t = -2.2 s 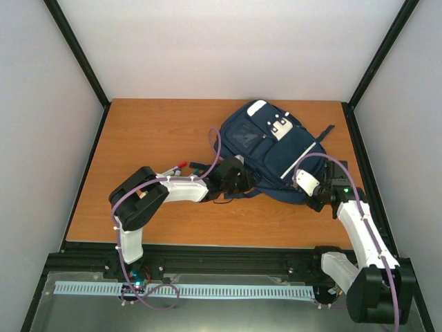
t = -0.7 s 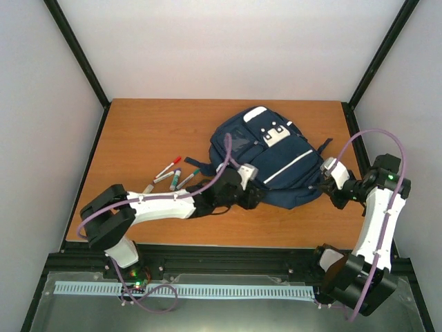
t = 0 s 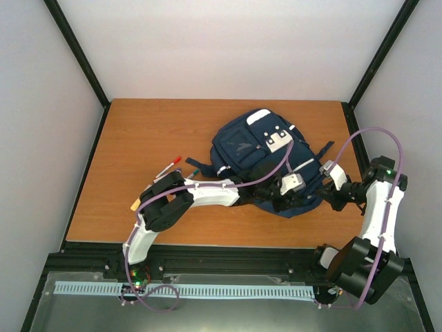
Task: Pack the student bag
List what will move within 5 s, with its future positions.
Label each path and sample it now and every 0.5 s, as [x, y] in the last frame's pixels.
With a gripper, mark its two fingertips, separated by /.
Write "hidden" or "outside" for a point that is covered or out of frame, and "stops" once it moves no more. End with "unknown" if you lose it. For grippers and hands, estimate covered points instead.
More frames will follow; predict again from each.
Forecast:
navy backpack: [267, 163] [267, 163] [267, 163] [267, 163] [267, 163] [267, 163] [265, 164] [262, 171] [256, 173] stops
left gripper: [305, 199]/[303, 203] [301, 199]/[300, 203] [300, 199]/[299, 203] [300, 199]/[298, 202] [299, 199]/[297, 202] [297, 199]/[296, 202] [288, 201]/[286, 204] [260, 213]/[258, 217] [265, 212]/[261, 218] [272, 211]/[269, 216] [272, 213]/[269, 217]
right gripper: [315, 191]/[316, 194] [316, 199]/[316, 202] [309, 198]/[309, 201] [306, 197]/[307, 201] [305, 197]/[306, 201] [302, 196]/[302, 199] [318, 194]/[319, 198] [318, 195]/[319, 199] [297, 202]/[299, 205] [291, 203]/[292, 207] [298, 199]/[299, 203]

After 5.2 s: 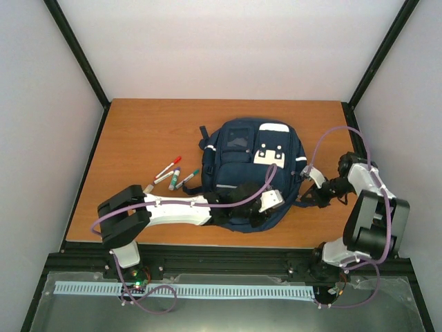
navy backpack: [253, 174] [253, 174] [253, 175] [253, 175] [253, 176] [253, 176] [258, 175] [267, 174] stops
left gripper: [272, 214]/[269, 217] [271, 214]/[268, 218] [251, 189]/[249, 196] [232, 163]/[230, 173] [212, 137]/[211, 151] [212, 129]/[212, 140] [237, 130]/[236, 136] [248, 121]/[246, 135] [221, 144]/[216, 158] [202, 164]/[197, 179] [203, 169]/[197, 184]
right gripper: [300, 198]/[302, 201] [302, 189]/[303, 192] [304, 182]/[310, 190] [305, 176]/[316, 188] [307, 169]/[322, 186] [308, 165]/[323, 183] [307, 168]/[321, 184] [299, 171]/[313, 184] [279, 173]/[295, 185] [264, 178]/[282, 188] [263, 184]/[281, 193]

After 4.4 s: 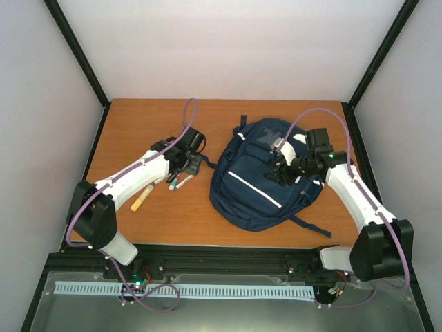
navy backpack: [267, 174] [267, 174] [267, 174] [267, 174] [267, 174] [267, 174] [267, 174] [266, 171] [266, 168] [265, 164] [264, 164]
green-capped white marker: [188, 179] [188, 179] [188, 179] [187, 181] [188, 184] [203, 169] [210, 168] [217, 168] [225, 168] [235, 167] [248, 160]
left gripper: [201, 160]/[195, 175] [204, 170]/[198, 185] [200, 167]/[193, 180] [194, 174]/[189, 183] [191, 180]/[188, 181] [205, 166]/[204, 170] [213, 165]/[212, 168] [220, 164]/[219, 168] [227, 164]/[227, 167] [237, 162]/[237, 166] [247, 155]/[247, 159]
right gripper: [264, 175]/[282, 185] [263, 184]/[281, 193] [262, 185]/[280, 194] [261, 187]/[278, 195] [252, 191]/[269, 198] [243, 201]/[259, 207] [239, 209]/[255, 215] [245, 193]/[257, 198] [253, 175]/[260, 178] [258, 161]/[261, 164] [257, 158]/[260, 160]

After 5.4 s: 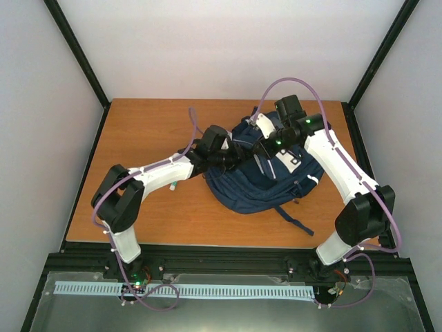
green and white glue stick: [175, 180] [175, 180] [175, 180] hidden [176, 180] [182, 179] [208, 171] [253, 178] [252, 170] [254, 165] [257, 160]
left gripper: [251, 152]/[251, 157] [228, 161]/[227, 173] [200, 170]/[199, 187] [187, 171]/[185, 185] [184, 172]/[180, 180] [185, 176]/[181, 177] [212, 167]/[211, 172] [256, 174]/[255, 178] [255, 165]/[254, 170] [256, 160]/[256, 165] [260, 156]/[260, 161]
right gripper: [253, 151]/[256, 154] [253, 154]/[256, 156] [253, 159]/[256, 162] [254, 161]/[256, 164] [254, 162]/[256, 165] [254, 162]/[256, 165] [254, 162]/[256, 165] [254, 162]/[256, 164] [256, 160]/[258, 162] [259, 159]/[261, 162] [263, 158]/[265, 161]

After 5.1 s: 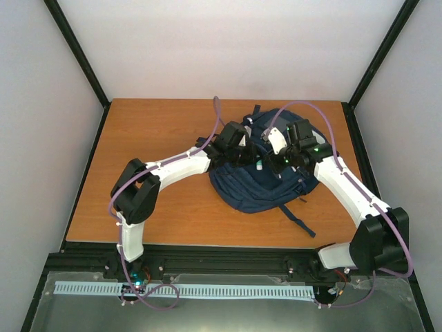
green and white glue stick: [258, 159] [266, 160] [270, 161] stops
yellow highlighter: hidden hidden [142, 198] [142, 198] [145, 200] [154, 207] [156, 210] [156, 210] [157, 210] [179, 190] [216, 172]
left gripper: [260, 155]/[260, 160] [254, 156]/[253, 165] [232, 162]/[227, 174] [186, 178]/[170, 186] [161, 190]/[140, 196] [171, 194]/[151, 203] [173, 198]/[154, 208] [167, 201]/[151, 214] [161, 205]/[153, 213] [181, 188]/[179, 193] [219, 170]/[219, 175]
right gripper: [264, 158]/[266, 161] [268, 155]/[270, 158] [271, 154]/[273, 157] stops

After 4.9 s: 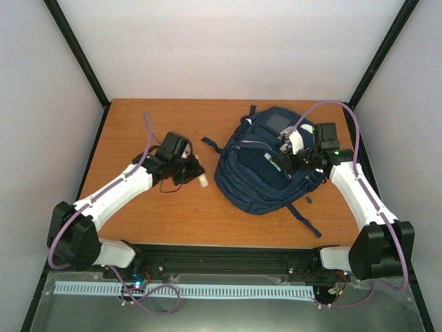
yellow highlighter: [200, 171] [259, 175] [266, 161] stops
purple-capped white marker: hidden hidden hidden hidden hidden [167, 176] [167, 176] [167, 176] [168, 176] [171, 177] [181, 175]
left gripper: [203, 169]/[203, 174] [263, 174]/[263, 178] [269, 160]/[269, 164] [242, 162]/[236, 166] [212, 166]/[198, 171] [183, 171]/[162, 176] [182, 172]/[160, 176] [181, 171]/[158, 174] [179, 171]/[159, 174] [175, 177]/[168, 178] [184, 177]/[180, 178]
right gripper: [273, 157]/[275, 160] [273, 152]/[275, 155] [276, 147]/[278, 149] [275, 148]/[277, 151] [274, 151]/[276, 154] stops

